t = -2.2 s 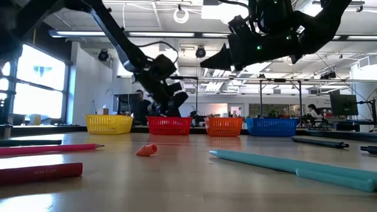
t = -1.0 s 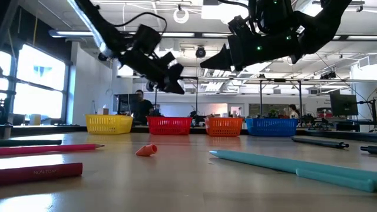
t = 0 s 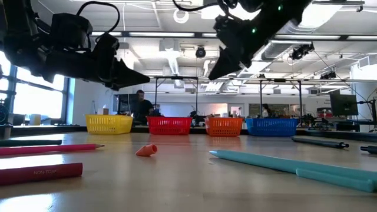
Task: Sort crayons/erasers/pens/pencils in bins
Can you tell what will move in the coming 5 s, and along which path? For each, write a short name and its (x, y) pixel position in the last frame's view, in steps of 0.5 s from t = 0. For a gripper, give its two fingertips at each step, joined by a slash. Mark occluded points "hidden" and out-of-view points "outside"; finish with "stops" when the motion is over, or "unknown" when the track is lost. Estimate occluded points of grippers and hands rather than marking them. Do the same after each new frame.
black pen: (370, 150) (370, 150) (370, 150) hidden hidden hidden hidden (215, 93) (203, 73) (191, 54) (189, 49)
robot's left gripper: (150, 81)/(150, 81) (150, 81)/(150, 81) (151, 80)/(151, 80) (151, 80)/(151, 80) (151, 80)/(151, 80) (151, 80)/(151, 80) (151, 81)/(151, 81) (156, 70)/(156, 70) (176, 46)/(175, 40) (187, 41)/(187, 32) (191, 38)/(191, 30)
robot's right gripper: (210, 79)/(210, 79) (266, 88)/(266, 88) (345, 93)/(355, 95) outside outside outside (279, 103)/(280, 103) (194, 74)/(194, 74) (189, 55)/(189, 55) (188, 44)/(188, 45) (188, 42)/(188, 43)

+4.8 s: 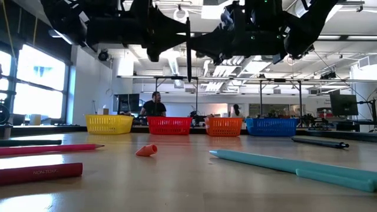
black pen: (188, 49) (189, 48) (188, 51) (169, 63) (150, 75) (131, 88) (126, 96) (121, 103) (116, 103) (111, 103) (116, 110)
robot's left gripper: (189, 37)/(189, 28) (196, 33)/(196, 27) (196, 31)/(196, 30) (190, 37)/(190, 37) (166, 62)/(167, 62) (145, 81)/(146, 81) (135, 102)/(136, 102) (130, 104)/(131, 104) (128, 104)/(129, 104) (121, 102)/(122, 102) (120, 110)/(121, 111)
robot's right gripper: (188, 43)/(188, 44) (188, 42)/(188, 43) (188, 46)/(187, 48) (187, 51)/(188, 58) (188, 58)/(189, 61) (189, 60)/(189, 60) (189, 61)/(189, 61) (189, 62)/(189, 62) stops

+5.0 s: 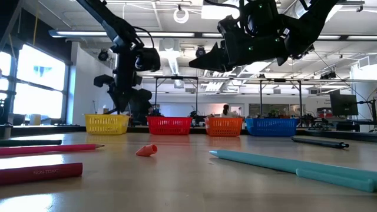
robot's left gripper: (120, 110)/(121, 111) (119, 104)/(124, 107) (122, 103)/(122, 103) (94, 125)/(94, 125) (97, 124)/(97, 124) (96, 122)/(96, 122) (97, 113)/(97, 113) (131, 66)/(131, 66) (127, 59)/(127, 59) (127, 66)/(127, 66) (127, 66)/(127, 66)
robot's right gripper: (190, 65)/(190, 65) (190, 65)/(190, 65) (190, 67)/(190, 67) (190, 67)/(190, 67) (190, 67)/(190, 67) (190, 67)/(190, 67) (191, 69)/(191, 69) (196, 69)/(196, 69) (244, 69)/(244, 69) outside outside

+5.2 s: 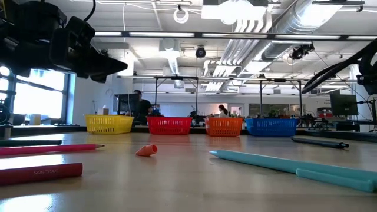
dark pencil: hidden hidden hidden (276, 79) (266, 89) (274, 109) (275, 117) hidden hidden hidden hidden
robot's left gripper: (127, 66)/(127, 66) (127, 66)/(127, 66) (127, 66)/(127, 66) (127, 67)/(127, 67) (127, 69)/(127, 69) (127, 70)/(127, 70) (127, 72)/(127, 72) (127, 72)/(127, 72) (130, 76)/(130, 76) (123, 82)/(123, 82) (29, 104)/(28, 103)
robot's right gripper: outside outside (335, 111)/(335, 111) (256, 73)/(256, 73) (261, 90)/(261, 90) (273, 112)/(273, 112) (271, 121)/(271, 120) (270, 120)/(271, 119) (252, 94)/(253, 94) (231, 75)/(231, 75) (233, 68)/(233, 68)

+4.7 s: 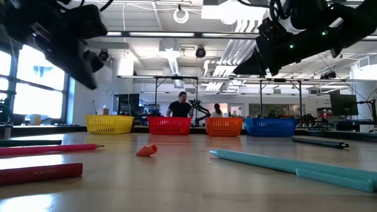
dark green crayon: (31, 143) (31, 143) (32, 141) (32, 140) (85, 108) (138, 77) (171, 56) (172, 52) (173, 48) (175, 45) (189, 60)
robot's left gripper: (94, 88)/(94, 88) (15, 119)/(9, 118) (15, 146)/(6, 148) (20, 141)/(19, 141) (101, 109)/(101, 109) (167, 66)/(167, 66) (171, 61)/(171, 61) (171, 56)/(171, 56) (174, 51)/(174, 51) (175, 53)/(174, 50) (168, 64)/(168, 56)
robot's right gripper: (234, 72)/(234, 72) (232, 67)/(232, 67) (232, 69)/(232, 69) (231, 64)/(231, 64) (229, 62)/(229, 62) (211, 61)/(211, 61) (180, 44)/(181, 52) (169, 39)/(170, 49) (169, 38)/(169, 43) (169, 40)/(169, 41) (182, 45)/(183, 46)

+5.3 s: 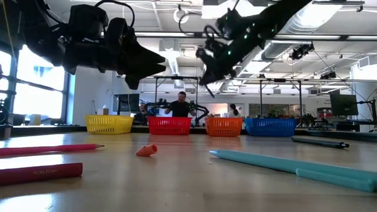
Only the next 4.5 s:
dark green crayon: (207, 88) (217, 112) (219, 116) hidden hidden hidden hidden hidden hidden hidden
robot's left gripper: (166, 68)/(165, 61) (166, 69)/(165, 62) (166, 69)/(165, 62) (164, 77)/(164, 72) (163, 82)/(163, 77) (161, 85)/(160, 84) (153, 107)/(153, 107) (132, 116)/(132, 116) (108, 119)/(108, 119) (65, 129)/(63, 127)
robot's right gripper: (200, 85)/(201, 85) (212, 112)/(212, 112) (214, 116)/(216, 116) (218, 108)/(219, 108) (212, 88)/(212, 88) (221, 78)/(221, 78) (220, 77)/(220, 77) (220, 81)/(220, 81) stops

